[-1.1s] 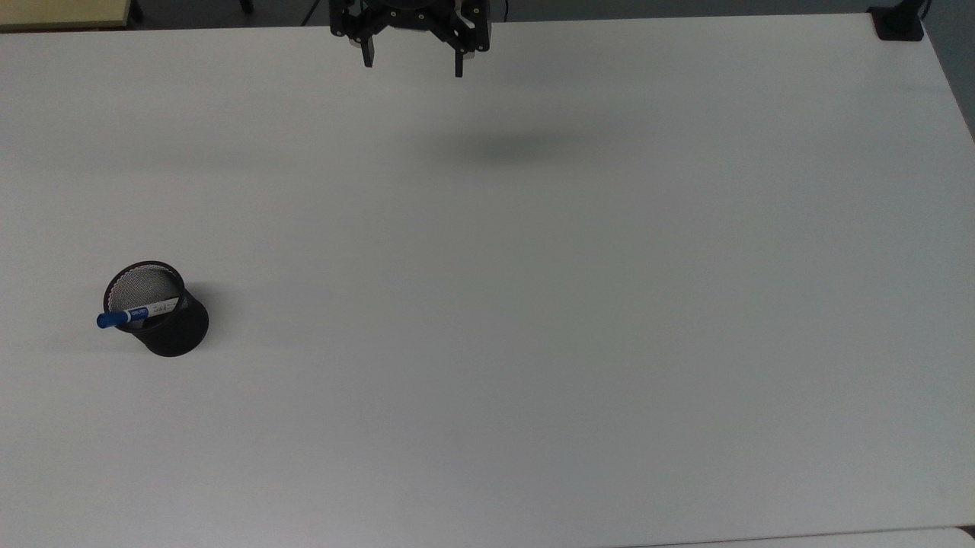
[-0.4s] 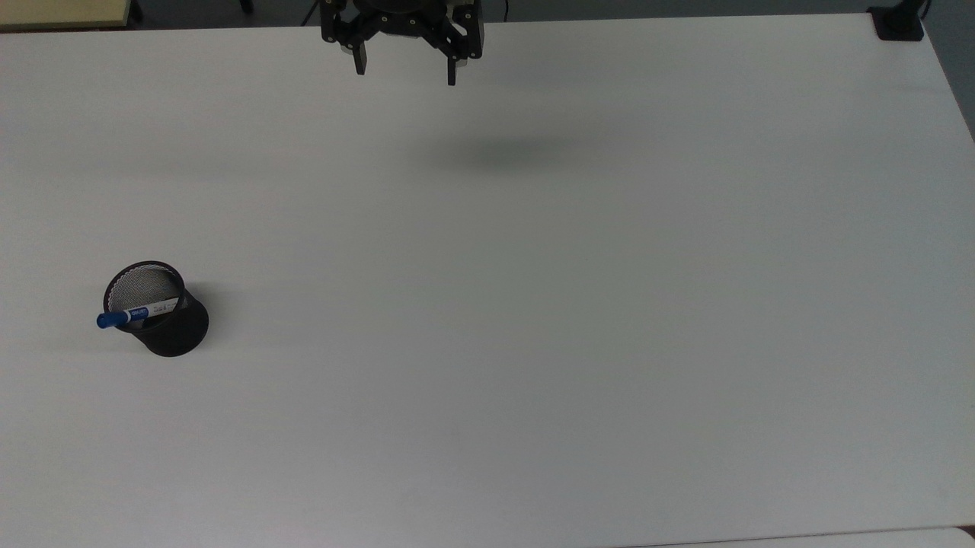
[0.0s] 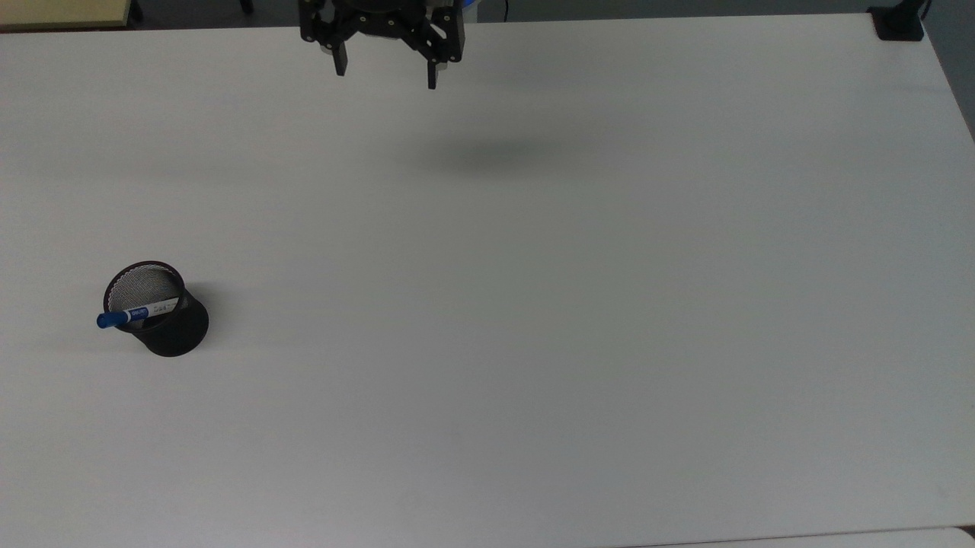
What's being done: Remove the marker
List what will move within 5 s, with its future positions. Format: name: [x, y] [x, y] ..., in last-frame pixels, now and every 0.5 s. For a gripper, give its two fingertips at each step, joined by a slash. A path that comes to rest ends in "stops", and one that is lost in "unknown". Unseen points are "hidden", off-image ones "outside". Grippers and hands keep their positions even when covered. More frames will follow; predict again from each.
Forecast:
blue and white marker: [142, 312] [142, 312] [142, 312] [142, 312] [142, 312] [138, 313] [133, 313] [101, 304] [110, 277] [193, 260] [293, 288]
gripper: [345, 69]/[428, 81] [219, 119]/[298, 142] [127, 195]/[199, 225] [91, 256]/[160, 287] [70, 294]/[131, 323] [94, 321]/[121, 334] [100, 327]/[112, 333] [55, 319]/[68, 325] [62, 292]/[76, 298] [188, 282]/[204, 284] [291, 313]/[305, 313]

